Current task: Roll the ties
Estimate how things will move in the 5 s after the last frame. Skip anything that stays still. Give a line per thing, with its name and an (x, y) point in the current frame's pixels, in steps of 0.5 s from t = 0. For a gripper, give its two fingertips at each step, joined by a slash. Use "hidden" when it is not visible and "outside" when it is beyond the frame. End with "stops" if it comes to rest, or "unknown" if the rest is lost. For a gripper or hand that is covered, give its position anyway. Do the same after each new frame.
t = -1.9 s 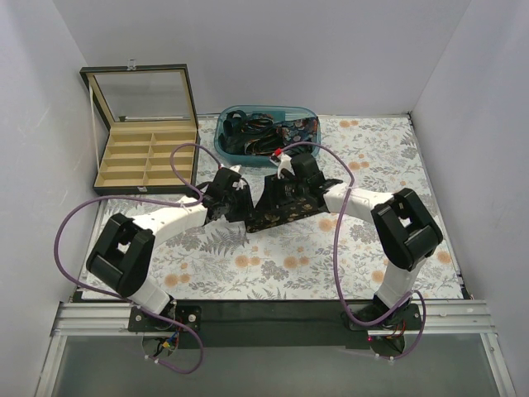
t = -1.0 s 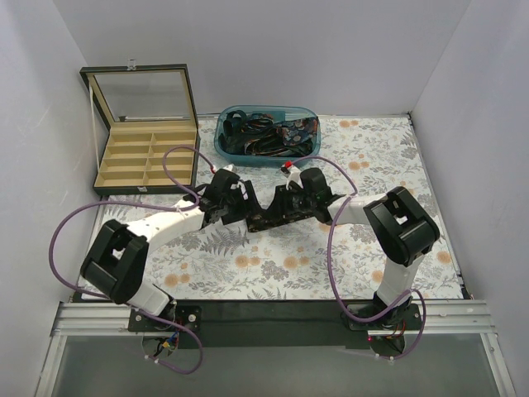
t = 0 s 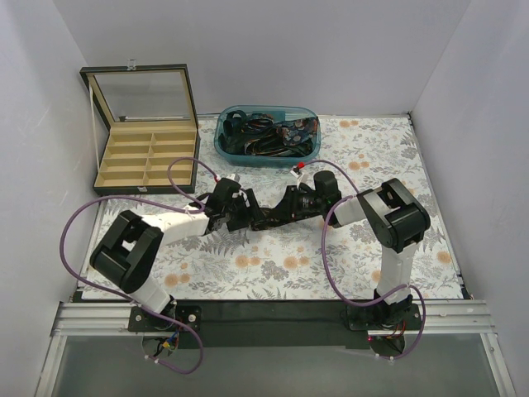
dark floral tie: (284, 214) (284, 213) (278, 214) (253, 216) (241, 215) (242, 216) (242, 217) (243, 218) (245, 218) (248, 221) (250, 222)
robot's left gripper: (248, 224)/(265, 218) (256, 220)/(267, 216) (251, 220)/(260, 218) (214, 221)/(225, 221) (207, 220)/(218, 221) (208, 220)/(219, 220) (207, 218)/(218, 219) (203, 216)/(214, 216) (207, 214)/(218, 215) (219, 213)/(233, 217) (231, 212)/(250, 219)
robot's right gripper: (269, 215)/(273, 214) (271, 214)/(274, 214) (278, 214)/(285, 213) (296, 214)/(309, 211) (285, 209)/(297, 205) (271, 203)/(280, 199) (275, 207)/(276, 206) (281, 212)/(282, 211) (280, 216)/(282, 215) (278, 219)/(280, 218) (278, 221)/(280, 220)

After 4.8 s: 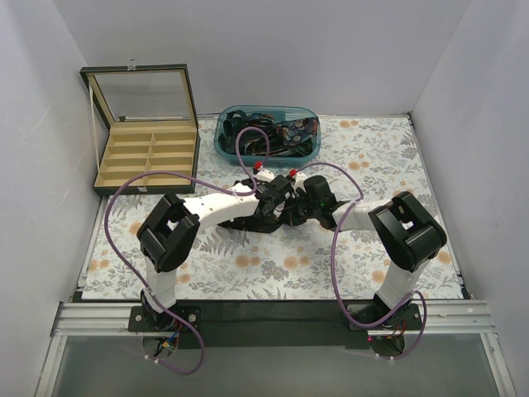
robot's left gripper: (228, 211)/(247, 217) (234, 215)/(253, 222) (238, 211)/(260, 216) (206, 196)/(236, 190) (203, 216)/(227, 206) (210, 218)/(231, 208) (216, 223)/(234, 213) (220, 225)/(236, 214) (225, 225)/(238, 216) (231, 224)/(241, 219) (226, 221)/(237, 218)
robot's right gripper: (278, 220)/(279, 220) (278, 222)/(285, 219) (279, 220)/(294, 211) (259, 213)/(271, 192) (234, 224)/(239, 200) (234, 230)/(236, 215) (234, 230)/(236, 218) (234, 230)/(236, 218) (234, 230)/(236, 218) (239, 235)/(243, 217) (263, 229)/(275, 213)

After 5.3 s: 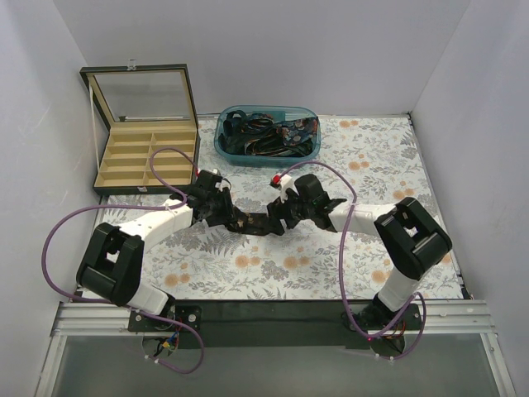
robot's left gripper: (225, 222)/(236, 218) (224, 220)/(234, 217) (220, 217)/(230, 214) (223, 216)/(235, 215) (235, 217)/(250, 220) (247, 225)/(268, 234) (253, 226)/(275, 235) (251, 213)/(281, 222) (196, 203)/(226, 196) (195, 215)/(223, 207) (196, 215)/(223, 208)
robot's right gripper: (265, 229)/(276, 218) (263, 224)/(269, 221) (263, 227)/(266, 225) (262, 229)/(270, 225) (293, 219)/(306, 216) (302, 217)/(316, 215) (301, 218)/(314, 214) (293, 215)/(311, 204) (261, 223)/(276, 202) (248, 233)/(262, 210) (248, 232)/(256, 218)

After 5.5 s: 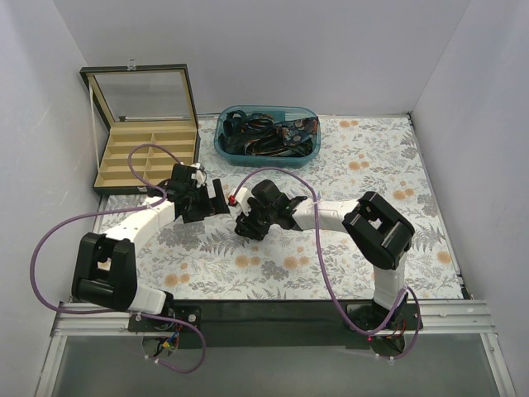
robot's left gripper: (204, 218)/(229, 211) (214, 223)/(237, 214) (220, 231)/(230, 225) (240, 251)/(244, 248) (245, 248)/(248, 247) (249, 244)/(251, 242) (250, 244)/(252, 242) (250, 243)/(252, 241) (250, 243)/(252, 241) (250, 242)/(252, 241) (239, 246)/(245, 241)
robot's right gripper: (245, 235)/(250, 224) (241, 234)/(249, 212) (251, 214)/(259, 201) (257, 207)/(259, 203) (252, 218)/(253, 215) (249, 223)/(251, 220) (247, 225)/(248, 223) (262, 211)/(264, 209) (258, 225)/(260, 223) (257, 228)/(258, 227) (273, 213)/(276, 210)

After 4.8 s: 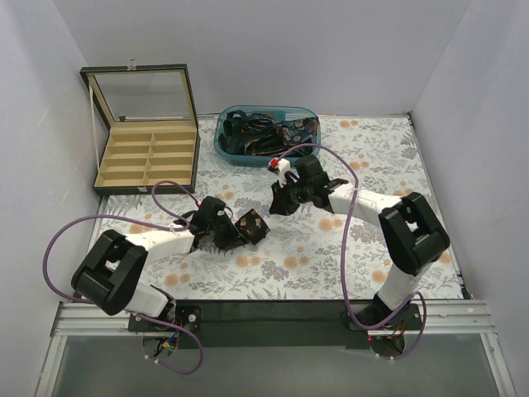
dark floral tie: (252, 226) (252, 226) (252, 226) (251, 226) (251, 225) (249, 220) (247, 215) stops
robot's left gripper: (245, 243)/(247, 241) (215, 242)/(237, 226) (222, 219)/(245, 211) (229, 216)/(250, 211) (230, 224)/(250, 217) (229, 229)/(249, 220) (224, 220)/(246, 211) (230, 218)/(250, 211) (234, 220)/(251, 213) (237, 220)/(251, 213) (240, 220)/(253, 213)
robot's right gripper: (268, 213)/(270, 211) (280, 239)/(284, 236) (267, 235)/(277, 234) (258, 236)/(267, 240) (258, 234)/(263, 236) (259, 224)/(263, 225) (258, 220)/(262, 221) stops

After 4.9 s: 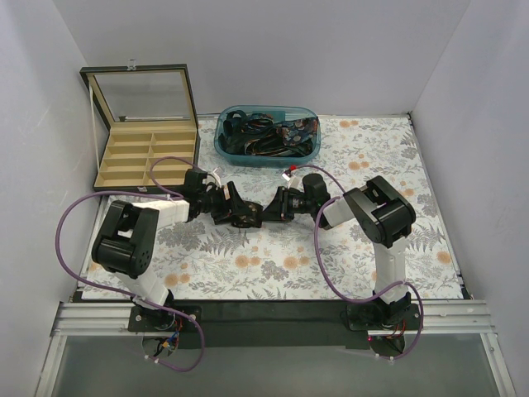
dark floral tie: (246, 214) (248, 214) (237, 198) (217, 174) (165, 160) (131, 162) (129, 167) (129, 173) (126, 175) stops
robot's left gripper: (240, 220)/(252, 213) (243, 218)/(252, 214) (241, 216)/(250, 212) (211, 180)/(220, 173) (157, 166)/(164, 154) (123, 169)/(129, 156) (123, 174)/(128, 162) (121, 179)/(127, 167) (117, 185)/(122, 173) stops
robot's right gripper: (258, 216)/(261, 218) (258, 217)/(261, 218) (271, 207)/(281, 208) (295, 215)/(315, 213) (303, 222)/(326, 218) (302, 223)/(325, 219) (305, 225)/(328, 221) stops

